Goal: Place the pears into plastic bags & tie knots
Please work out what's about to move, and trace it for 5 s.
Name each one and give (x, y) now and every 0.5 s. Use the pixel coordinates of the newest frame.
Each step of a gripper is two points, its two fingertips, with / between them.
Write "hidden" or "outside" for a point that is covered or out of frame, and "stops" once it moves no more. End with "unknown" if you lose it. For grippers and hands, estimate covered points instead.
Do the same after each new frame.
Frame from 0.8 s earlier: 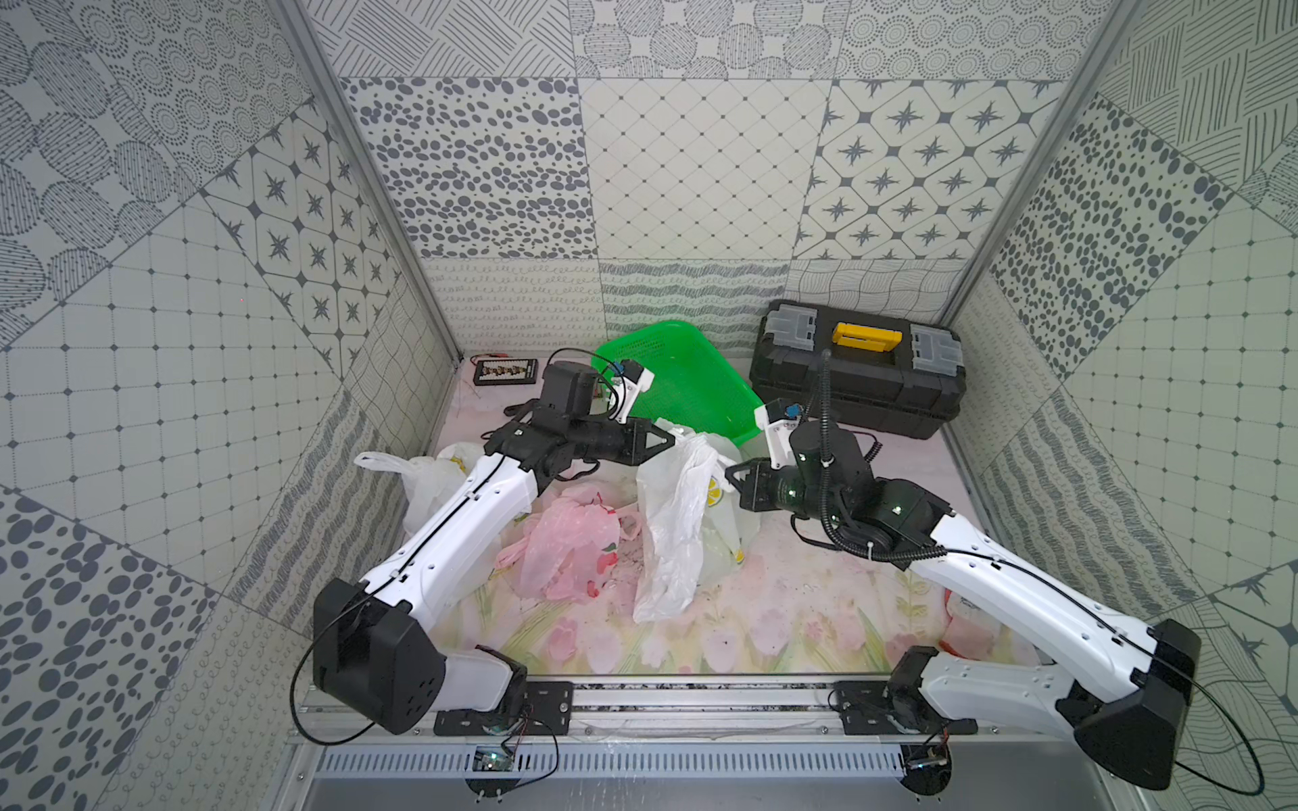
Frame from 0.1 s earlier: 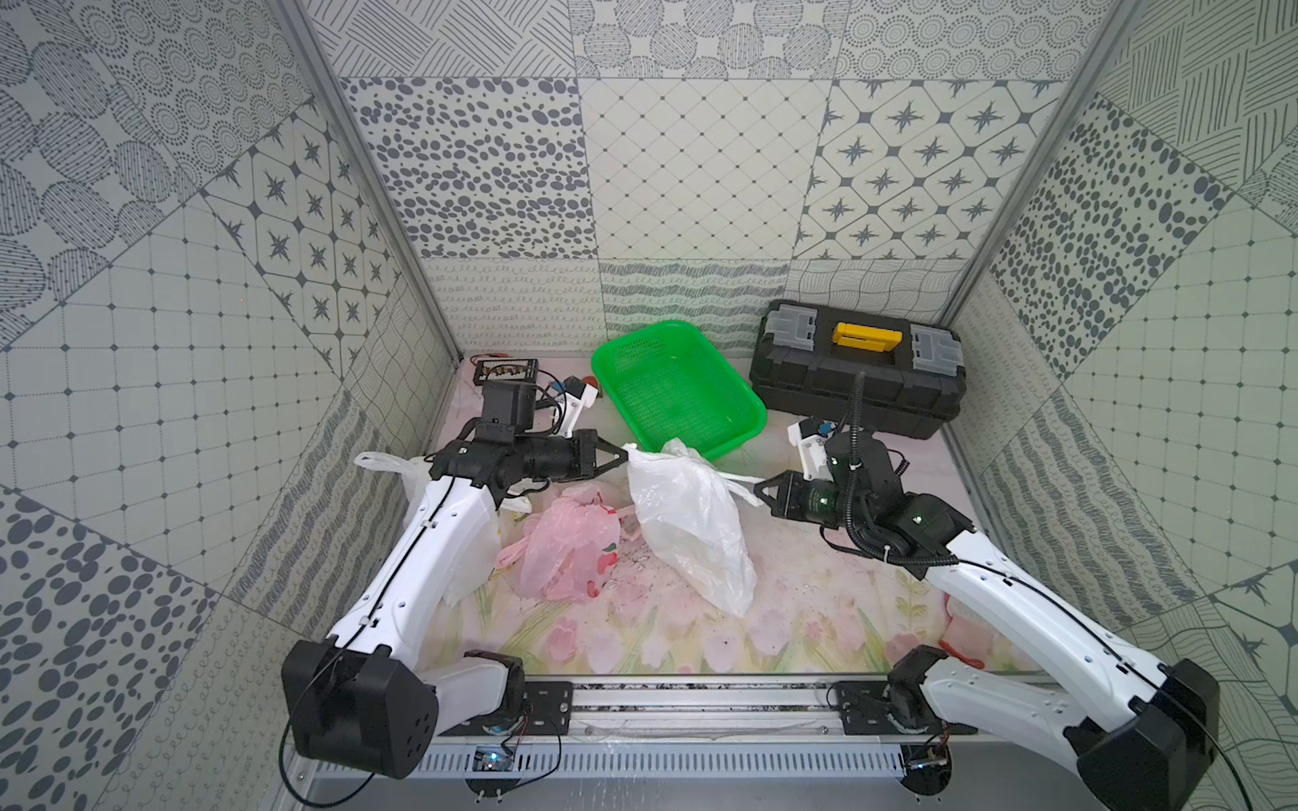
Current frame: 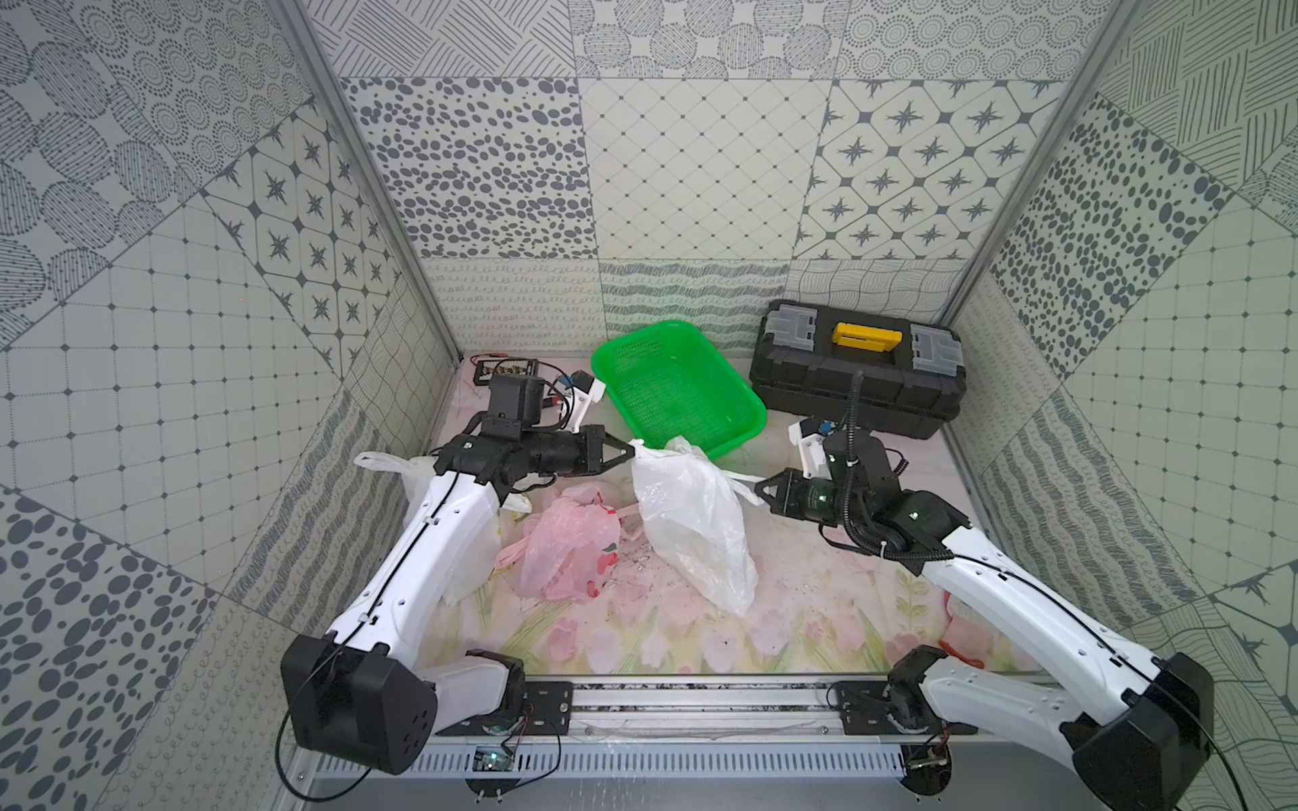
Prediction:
white plastic bag with pears: (694, 519) (681, 511) (732, 515) (736, 517) (732, 519) (744, 512) (757, 505) (785, 489) (841, 464) (848, 455) (847, 448)
robot's left gripper: (633, 452)/(633, 452) (650, 421)/(650, 421) (606, 470)/(606, 470) (636, 468)/(656, 467) (692, 444)/(715, 446) (688, 447)/(688, 447) (662, 464)/(663, 464) (718, 449)/(718, 449) (755, 427)/(771, 428) (674, 435)/(699, 444) (572, 461)/(609, 468)
robot's right gripper: (757, 487)/(758, 487) (738, 495)/(739, 495) (794, 496)/(795, 497) (800, 503)/(801, 503) (790, 503)/(790, 503) (801, 493)/(802, 493) (806, 496)/(807, 496) (858, 452)/(859, 453) (948, 441)/(949, 442) (885, 409)/(921, 422) (773, 459)/(816, 455)

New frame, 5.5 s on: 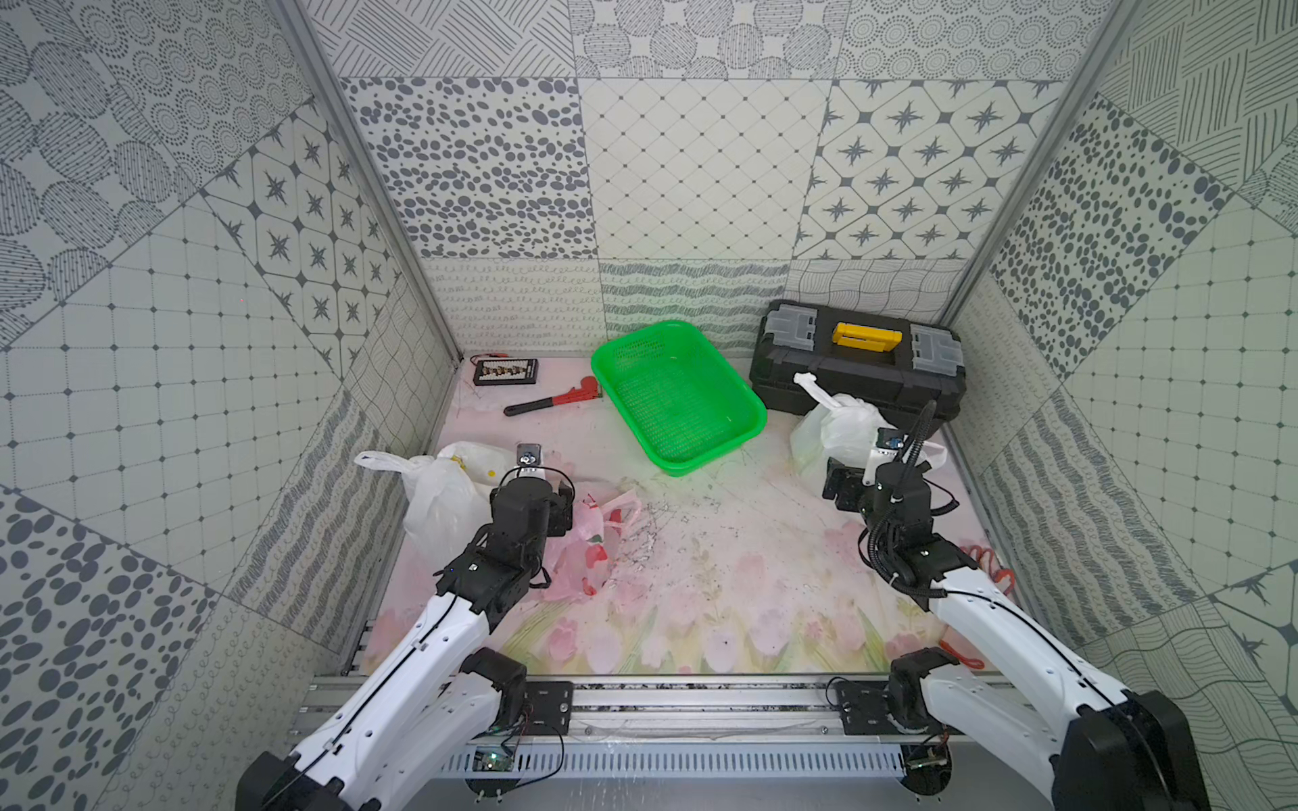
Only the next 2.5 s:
pink plastic bag: (572, 543) (571, 537) (570, 532) (570, 526) stops
knotted white plastic bag: (446, 503) (444, 500) (441, 498) (440, 491) (437, 484) (435, 477)
robot's left gripper: (515, 485)/(559, 485) (502, 494)/(544, 489) (495, 490)/(535, 482) (497, 485)/(536, 477) (500, 479)/(538, 472) (492, 469)/(540, 461)

